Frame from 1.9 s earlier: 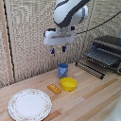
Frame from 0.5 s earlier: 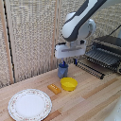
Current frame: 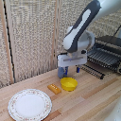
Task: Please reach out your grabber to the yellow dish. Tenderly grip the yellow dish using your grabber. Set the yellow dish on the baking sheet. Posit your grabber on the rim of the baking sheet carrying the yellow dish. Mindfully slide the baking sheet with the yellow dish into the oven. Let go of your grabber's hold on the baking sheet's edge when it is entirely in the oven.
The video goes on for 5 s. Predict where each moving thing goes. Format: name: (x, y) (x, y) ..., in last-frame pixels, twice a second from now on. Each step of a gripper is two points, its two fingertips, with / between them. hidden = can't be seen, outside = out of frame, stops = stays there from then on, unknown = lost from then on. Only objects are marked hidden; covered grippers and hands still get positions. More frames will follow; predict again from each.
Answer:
yellow bowl: (69, 84) (69, 84) (69, 84) (68, 84) (67, 78) (66, 65) (64, 55) (67, 48) (73, 44) (81, 42) (89, 43)
gripper: (78, 70)/(68, 72) (81, 78)/(71, 80) (81, 82)/(71, 84) (78, 83)/(74, 84) (76, 76)/(76, 76) (75, 63)/(75, 63) (73, 55)/(72, 55) (74, 50)/(73, 50) (82, 44)/(82, 44) (89, 44)/(88, 44) (96, 45)/(96, 45)

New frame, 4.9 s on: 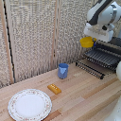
yellow bowl: (88, 42) (96, 44) (101, 48) (101, 51) (101, 53) stops
gripper: (95, 45)/(94, 45) (103, 46)/(103, 46) (110, 50)/(109, 50) (109, 54)/(109, 54) (109, 54)/(109, 54) (113, 52)/(107, 50) (114, 41)/(105, 38) (112, 37)/(102, 36) (114, 34)/(102, 35) (112, 33)/(100, 35) (111, 32)/(99, 34)

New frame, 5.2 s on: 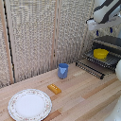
gripper: (111, 31)/(99, 34) (111, 29)/(99, 34) (108, 30)/(97, 36) (107, 32)/(97, 39) (105, 32)/(97, 40) (101, 34)/(95, 43) (93, 40)/(89, 49) (91, 49)/(88, 58) (93, 51)/(91, 60) (98, 55)/(95, 63) (97, 58)/(96, 64)

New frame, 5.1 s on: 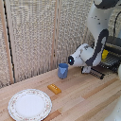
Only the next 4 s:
yellow bowl: (101, 54) (101, 53) (102, 51) (103, 51) (105, 51) (107, 50) hidden hidden hidden
gray metal baking sheet: (102, 56) (103, 55) (104, 54) (105, 54) (107, 53) (109, 53) (110, 53) (111, 53) (112, 52)
gripper: (97, 59)/(96, 63) (95, 58)/(95, 59) (96, 56)/(96, 56) (97, 57)/(97, 58) (100, 57)/(100, 58) (103, 57)/(103, 57) (105, 56)/(105, 56) (107, 55)/(107, 56) (106, 55)/(105, 58)

